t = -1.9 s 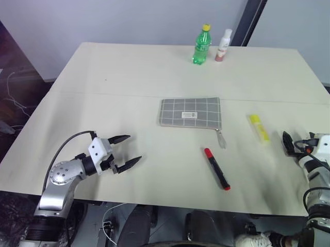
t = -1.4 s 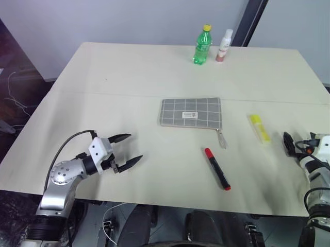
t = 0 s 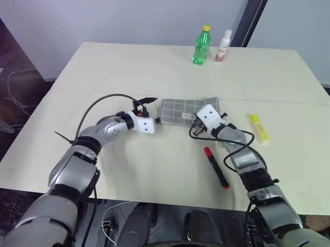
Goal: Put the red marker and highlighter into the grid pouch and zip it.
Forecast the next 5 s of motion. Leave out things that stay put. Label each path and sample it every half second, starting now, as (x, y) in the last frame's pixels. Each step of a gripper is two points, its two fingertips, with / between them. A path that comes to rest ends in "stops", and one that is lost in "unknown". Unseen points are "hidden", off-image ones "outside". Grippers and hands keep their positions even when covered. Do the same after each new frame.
gray grid zipper pouch: (190, 113) (190, 112) (186, 116) (174, 108) (174, 107) (181, 109) (182, 108) (184, 108) (185, 109) (189, 110) (194, 111)
yellow highlighter: (259, 129) (259, 129) (259, 129) (259, 129) (259, 129) (259, 129) (259, 129) (259, 129) (256, 127) (222, 117) (217, 120)
left gripper: (158, 98)/(160, 120) (168, 109)/(167, 113) (160, 112)/(159, 115) (150, 108)/(150, 112) (152, 108)/(152, 111) (157, 105)/(157, 109) (157, 104)/(158, 108) (158, 103)/(158, 108) (159, 105)/(159, 109) (163, 105)/(163, 109) (169, 108)/(168, 111)
right gripper: (193, 115)/(211, 106) (193, 115)/(211, 106) (197, 114)/(217, 99) (200, 132)/(219, 123) (194, 118)/(199, 115) (164, 113)/(169, 111) (198, 115)/(214, 113) (233, 118)/(259, 114) (247, 127)/(263, 124) (220, 125)/(229, 119) (213, 126)/(220, 118)

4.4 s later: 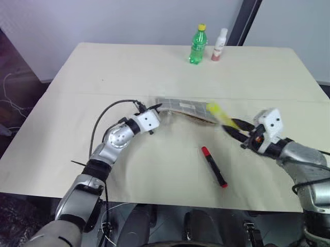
gray grid zipper pouch: (188, 110) (193, 111) (198, 112) (195, 113) (190, 114) (189, 116) (190, 118) (200, 123) (205, 127) (207, 131) (216, 136)
yellow highlighter: (223, 117) (218, 120) (212, 123) (202, 121) (196, 119) (196, 121) (198, 122) hidden hidden hidden hidden
black marker with red cap: (217, 169) (217, 169) (217, 169) (217, 169) (217, 169) (217, 169) (215, 156) (208, 139) (203, 131) (203, 131) hidden
left gripper: (162, 104)/(162, 108) (168, 107)/(167, 111) (173, 110)/(172, 114) (171, 109)/(170, 113) (165, 107)/(164, 111) (164, 109)/(163, 113) (165, 110)/(164, 114) (176, 115)/(175, 119) (182, 120)/(181, 124) (183, 122)/(182, 126) (190, 126)/(188, 130)
right gripper: (222, 125)/(230, 119) (214, 126)/(222, 118) (207, 126)/(213, 118) (197, 134)/(207, 118) (198, 149)/(212, 128) (211, 173)/(226, 157) (215, 162)/(222, 155) (205, 141)/(210, 137) (196, 131)/(204, 127) (195, 140)/(207, 125) (188, 151)/(203, 136)

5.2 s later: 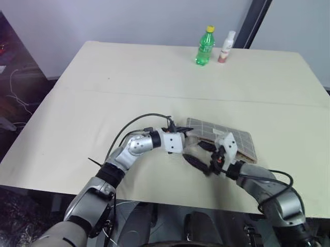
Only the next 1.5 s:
gray grid zipper pouch: (221, 139) (218, 133) (216, 133) (203, 126)
left gripper: (194, 129)/(192, 132) (191, 124)/(189, 128) (189, 125)/(188, 129) (175, 119)/(174, 123)
right gripper: (182, 154)/(197, 143) (181, 139)/(196, 137) (199, 143)/(202, 141) (235, 147)/(237, 145)

